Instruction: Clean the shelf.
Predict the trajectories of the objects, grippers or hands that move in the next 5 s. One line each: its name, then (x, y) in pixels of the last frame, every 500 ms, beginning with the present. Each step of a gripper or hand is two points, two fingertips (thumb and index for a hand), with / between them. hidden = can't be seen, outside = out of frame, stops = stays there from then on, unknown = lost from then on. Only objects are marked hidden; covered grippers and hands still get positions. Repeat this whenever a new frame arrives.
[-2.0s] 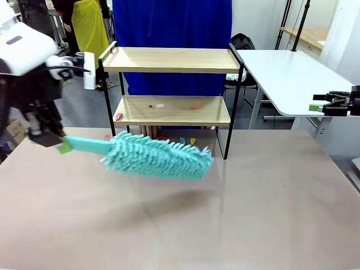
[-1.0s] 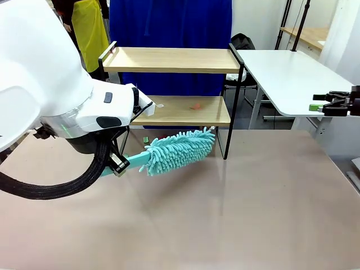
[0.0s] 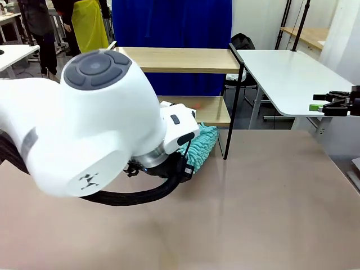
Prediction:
teal microfiber duster: (193, 152) (201, 149) (201, 149) (200, 148) (196, 151) (161, 154) hidden hidden (139, 152) (137, 156) (113, 171)
robot's left gripper: (177, 181)/(173, 179) (190, 175)/(186, 174) (193, 177)/(189, 177) (195, 181)/(191, 181) (190, 183)/(186, 183) (154, 188)/(150, 188) (113, 183)/(108, 183) (121, 180)/(117, 180) (136, 169)/(132, 169) (129, 167)/(125, 165) (58, 179)/(56, 175)

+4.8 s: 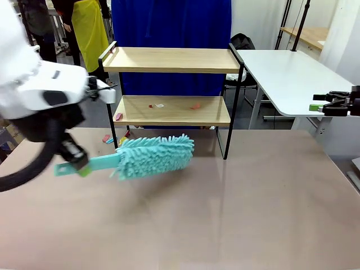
teal microfiber duster: (136, 159) (78, 189) (63, 195) (59, 195) (59, 195) (59, 196) (59, 196) (59, 196) (59, 196) (84, 176) (126, 143)
hand on the left: outside outside outside outside outside outside (189, 87)/(184, 93) (191, 93)/(184, 101) (192, 94)/(184, 101) (189, 93)/(182, 100) (183, 92)/(178, 99)
robot's left gripper: (90, 172)/(87, 170) (3, 198)/(1, 193) outside outside outside outside outside outside outside outside (40, 176)/(38, 173)

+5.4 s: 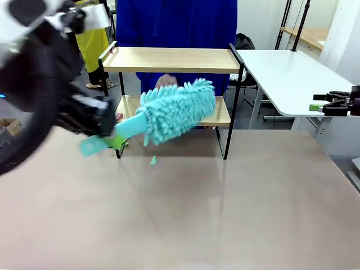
teal microfiber duster: (159, 117) (187, 114) (197, 114) (220, 110) (224, 107) (223, 106) (216, 112) (214, 115) (198, 116) (170, 115) (121, 116)
robot's left gripper: (116, 144)/(111, 143) (166, 139)/(160, 139) (180, 141)/(174, 141) (224, 132)/(218, 133) (229, 130)/(224, 132) (228, 127)/(223, 129) (218, 133)/(214, 135) (220, 137)/(216, 139) (203, 140)/(199, 141) (168, 142)/(164, 143) (112, 149)/(107, 149)

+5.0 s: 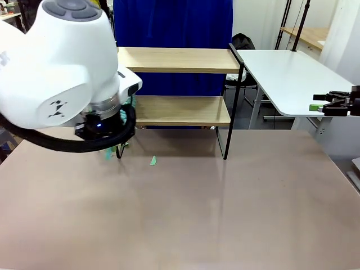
teal microfiber duster: (121, 116) (115, 116) (125, 107) (131, 127) (134, 155) (122, 175) (110, 196) (110, 196) (110, 191) (155, 161) (174, 156)
robot's left gripper: (112, 149)/(107, 149) (103, 143)/(98, 142) (111, 137)/(106, 137) (122, 138)/(117, 137) (71, 172)/(68, 169) (21, 202)/(21, 197) (22, 202)/(22, 198) (22, 202)/(22, 197) (24, 197)/(24, 192) (83, 173)/(83, 170) (108, 166)/(108, 162)
robot's right gripper: (312, 98)/(310, 107) (312, 98)/(310, 107) (312, 98)/(310, 107) (312, 98)/(310, 107) (312, 98)/(310, 107) (312, 98)/(310, 107) (312, 98)/(310, 107) (312, 98)/(310, 107) (313, 90)/(314, 100) (294, 78)/(306, 89) (261, 101)/(277, 107)

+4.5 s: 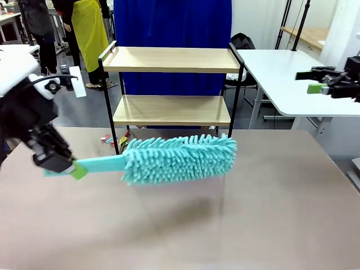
teal microfiber duster: (155, 161) (174, 156) (176, 152) stops
robot's left gripper: (83, 173)/(83, 170) (108, 166)/(108, 162) (106, 164)/(106, 160) (106, 164)/(106, 160) (106, 164)/(106, 160) (106, 164)/(106, 160) (106, 164)/(106, 160) (106, 163)/(105, 160) (104, 170)/(103, 152) (98, 154)/(96, 133) (38, 126)/(45, 110)
robot's right gripper: (294, 78)/(306, 89) (261, 101)/(277, 107) (260, 108)/(273, 115) (244, 142)/(252, 155) (237, 143)/(248, 156) (222, 144)/(233, 157) (220, 147)/(223, 151) (220, 147)/(223, 150) (222, 149)/(225, 151) stops

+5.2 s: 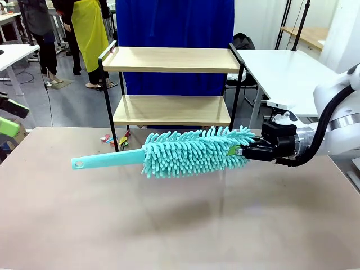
teal microfiber duster: (176, 154) (177, 147) (201, 75) (245, 69) (289, 63) (322, 67) (314, 104) (314, 104) (314, 105) (312, 104) (311, 103)
hand on the right: outside outside outside outside outside outside outside outside (261, 113)/(259, 121) (286, 85)/(273, 99) (287, 81)/(273, 96)
robot's right gripper: (222, 150)/(225, 152) (225, 143)/(227, 146) (260, 78)/(263, 81) (328, 19)/(327, 20) outside (348, 81)/(345, 80) (329, 106)/(325, 106) (332, 110)/(329, 110) (331, 110)/(327, 110) (331, 110)/(327, 110) (334, 110)/(324, 110)

